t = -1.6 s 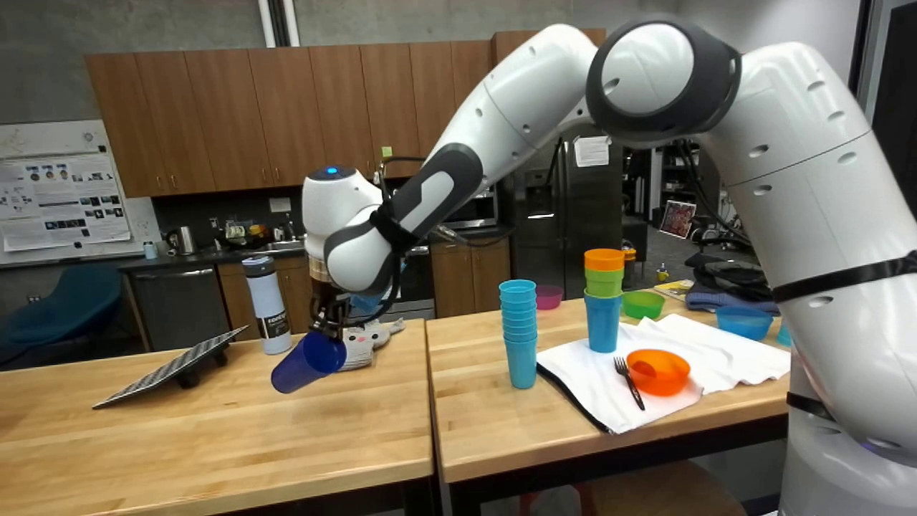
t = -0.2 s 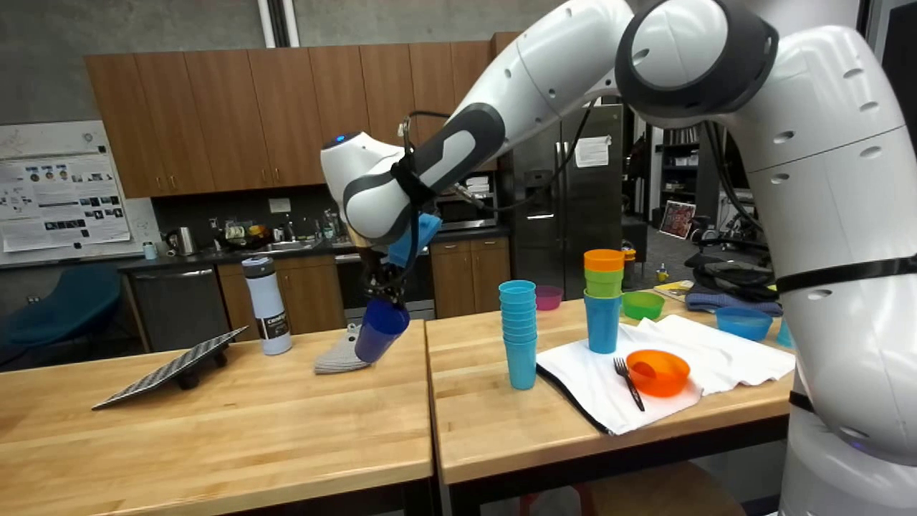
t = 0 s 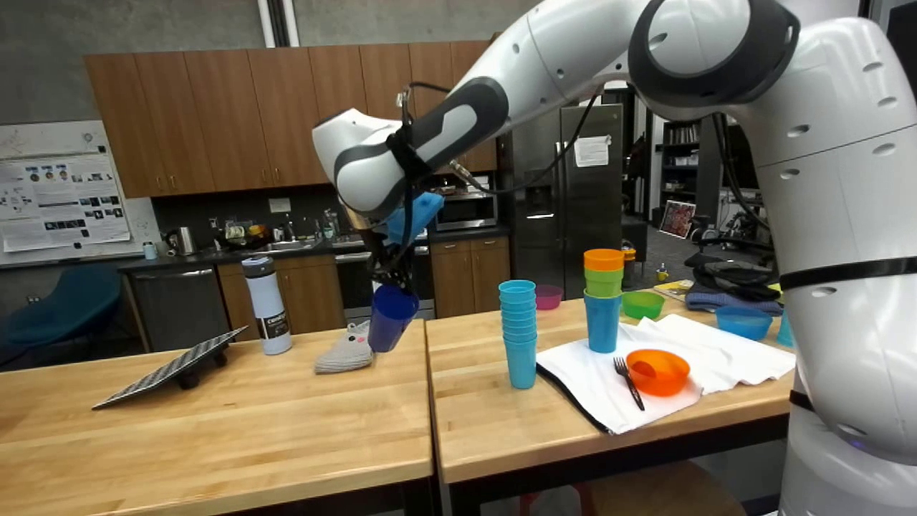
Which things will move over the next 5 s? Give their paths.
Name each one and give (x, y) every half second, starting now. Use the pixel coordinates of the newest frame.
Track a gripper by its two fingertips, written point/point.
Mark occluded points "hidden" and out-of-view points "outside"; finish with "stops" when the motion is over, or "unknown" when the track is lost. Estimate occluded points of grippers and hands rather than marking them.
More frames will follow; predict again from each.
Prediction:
dark blue plastic cup: (390, 317) (396, 304) (403, 291) (427, 277) (491, 237) (523, 219) (534, 218) (554, 206) (558, 201) (541, 202) (530, 197)
gripper: (411, 293)/(410, 294) (420, 263)/(419, 265) (421, 264)/(420, 266) (435, 257)/(434, 259) (511, 206)/(510, 208) (545, 193)/(544, 195) (552, 196)/(550, 197) (584, 186)/(582, 187) (584, 185)/(582, 186) (567, 191)/(565, 191) (552, 190)/(550, 189)

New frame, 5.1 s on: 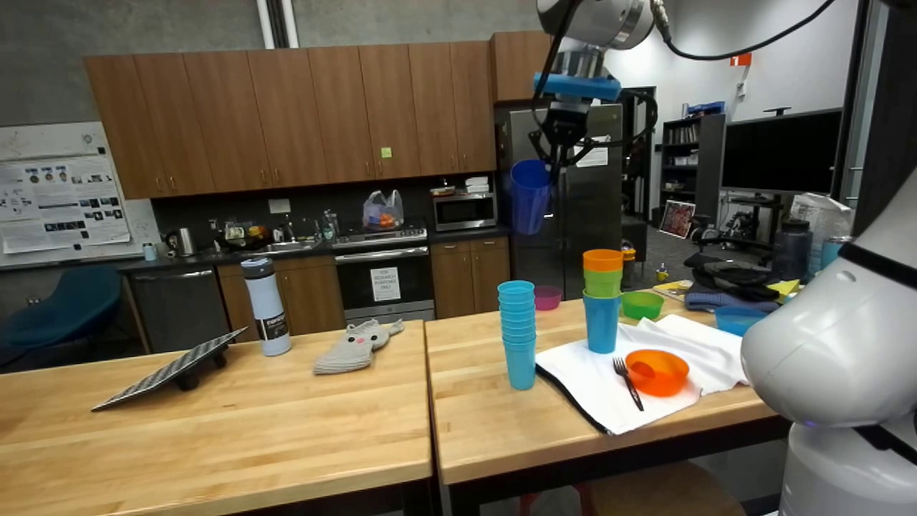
dark blue plastic cup: (529, 196) (544, 197) (558, 197) (570, 198) (573, 201) (600, 198) (640, 191) (631, 198) (615, 202) (607, 208) (607, 216)
gripper: (554, 189)/(552, 189) (562, 182)/(560, 182) (572, 190)/(570, 189) (586, 192)/(584, 191) (586, 194)/(584, 193) (625, 190)/(623, 189) (669, 178)/(667, 177) (657, 186)/(655, 186) (641, 189)/(639, 189) (632, 193)/(631, 193) (632, 201)/(630, 201)

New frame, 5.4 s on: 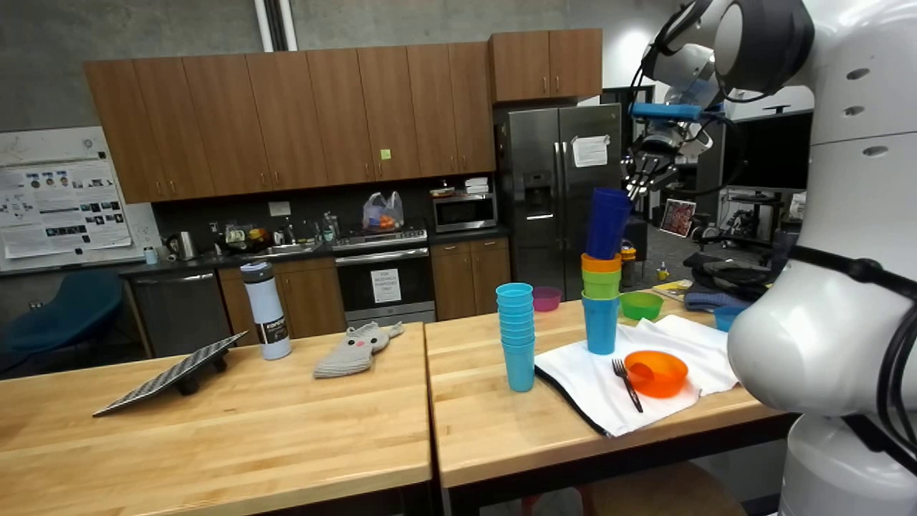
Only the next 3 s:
dark blue plastic cup: (608, 224) (606, 225) (605, 241) (603, 259) (602, 274) stops
gripper: (631, 205)/(629, 205) (629, 206)/(627, 205) (635, 210)/(629, 209) (638, 211)/(625, 209) (647, 211)/(620, 207) (666, 196)/(617, 195) (641, 203)/(596, 207)

